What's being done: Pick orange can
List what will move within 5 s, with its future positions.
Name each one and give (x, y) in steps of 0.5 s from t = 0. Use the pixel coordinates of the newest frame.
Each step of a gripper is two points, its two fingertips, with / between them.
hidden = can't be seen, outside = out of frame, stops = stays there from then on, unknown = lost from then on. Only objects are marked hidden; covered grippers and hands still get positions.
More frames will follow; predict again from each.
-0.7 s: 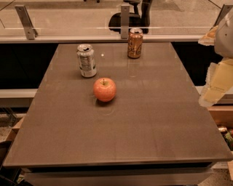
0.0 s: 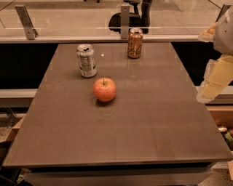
robot gripper: (200, 100)/(199, 38) (193, 88)/(202, 32) (185, 77)/(206, 26) (182, 76)/(204, 27) (170, 72)/(198, 29) (163, 59)/(195, 23) (158, 49)/(191, 21) (152, 44)/(183, 22) (145, 44)/(171, 25) (137, 44)/(163, 26) (131, 44)/(157, 27)

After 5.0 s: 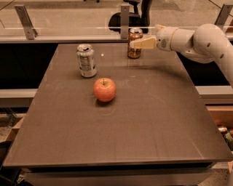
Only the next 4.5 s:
orange can: (135, 43) (135, 43) (135, 43) (135, 43) (135, 43) (135, 43) (134, 43) (135, 37) (135, 32) (139, 25)
robot gripper: (131, 44)/(157, 27) (128, 47)/(153, 30) (126, 47)/(149, 32) (126, 45)/(145, 33) (127, 43)/(140, 35) (128, 42)/(136, 36) (128, 42)/(135, 36) (128, 37)/(136, 30) (129, 31)/(137, 24) (131, 25)/(141, 17)

